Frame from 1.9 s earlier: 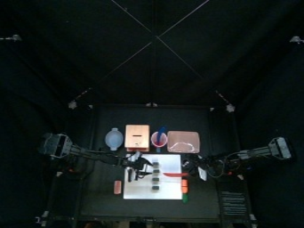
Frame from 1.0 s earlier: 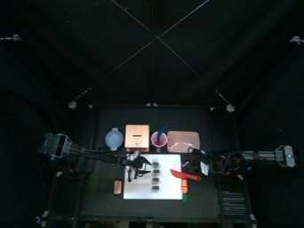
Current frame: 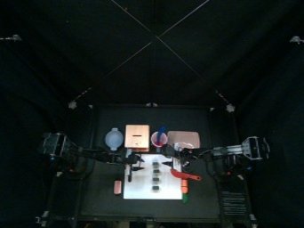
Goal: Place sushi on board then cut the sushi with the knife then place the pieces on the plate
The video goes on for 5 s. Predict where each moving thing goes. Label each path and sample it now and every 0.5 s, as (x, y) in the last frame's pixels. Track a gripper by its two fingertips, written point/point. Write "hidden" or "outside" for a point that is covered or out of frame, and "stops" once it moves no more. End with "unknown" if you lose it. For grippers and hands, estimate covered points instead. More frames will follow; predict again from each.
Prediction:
sushi roll piece: (155, 165) (155, 165) (156, 164) (164, 158) (170, 152) (171, 149) (172, 145) stops
sushi roll piece: (156, 172) (156, 172) (156, 172) (156, 172) (156, 172) (156, 172) (156, 172) (156, 172) (156, 172) (159, 168) (174, 152)
right gripper: (162, 153)/(161, 163) (154, 157)/(153, 166) (154, 161)/(154, 167) (163, 155)/(161, 160) (169, 150)/(167, 156) (166, 151)/(165, 159) (164, 153)/(163, 161) (159, 162)/(158, 171) (155, 167)/(155, 174) (158, 165)/(158, 170) (173, 148)/(171, 154)

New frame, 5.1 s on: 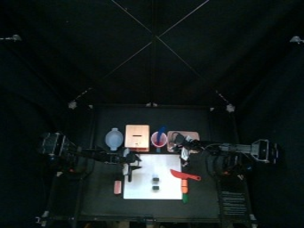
sushi roll piece: (156, 180) (156, 180) (156, 180) (156, 180) (156, 180) (160, 174) (170, 158) (177, 148) (183, 140) (185, 138) (186, 138)
right gripper: (176, 146)/(173, 151) (180, 140)/(176, 148) (169, 152)/(167, 161) (160, 164)/(159, 173) (154, 174)/(154, 181) (158, 171)/(158, 176) (169, 155)/(167, 160) (177, 144)/(174, 150) (183, 136)/(179, 142) (171, 153)/(170, 161) (158, 172)/(159, 181)

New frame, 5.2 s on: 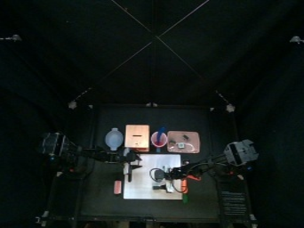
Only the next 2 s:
sushi roll piece: (156, 188) (156, 188) (162, 177) (181, 157) (189, 145)
right gripper: (154, 179)/(155, 188) (154, 183)/(155, 189) (160, 174)/(161, 179) (180, 154)/(178, 159) (190, 142)/(187, 148)

